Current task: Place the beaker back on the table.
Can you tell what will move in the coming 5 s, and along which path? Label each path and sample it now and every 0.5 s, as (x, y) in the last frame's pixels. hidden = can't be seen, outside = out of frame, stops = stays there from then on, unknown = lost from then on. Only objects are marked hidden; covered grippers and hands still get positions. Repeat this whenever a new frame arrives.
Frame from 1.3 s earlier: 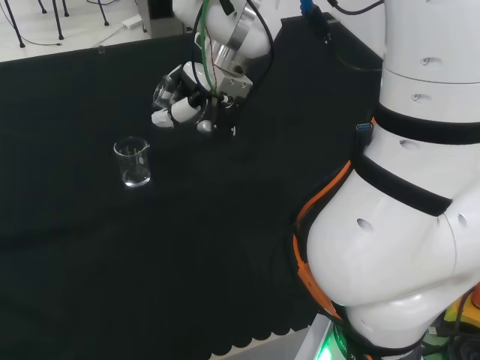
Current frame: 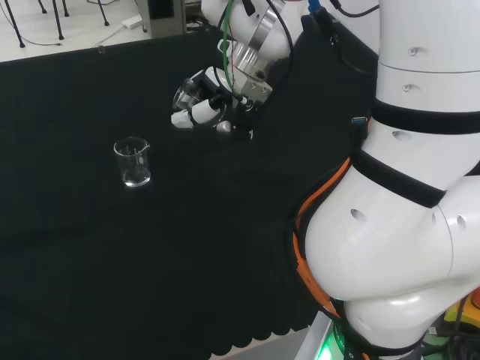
clear glass beaker: (200, 103) (204, 111) (207, 117) (207, 121) (205, 125) (202, 129) stops
robot's hand: (183, 113) (188, 120) (189, 124) (191, 126) (188, 133) (183, 138) (187, 136) (185, 138) stops

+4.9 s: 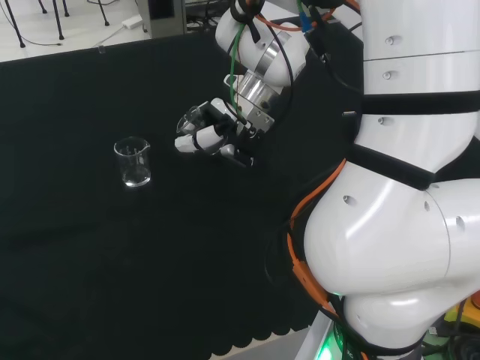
clear glass beaker: (202, 131) (200, 131) (199, 131) (198, 130) (198, 130) (197, 131) (195, 132) (196, 135) (198, 139) (199, 144) (200, 144)
robot's hand: (186, 140) (183, 142) (184, 139) (183, 139) (184, 140) (184, 140) (182, 143) (182, 139) (188, 139) (190, 138) (188, 125)

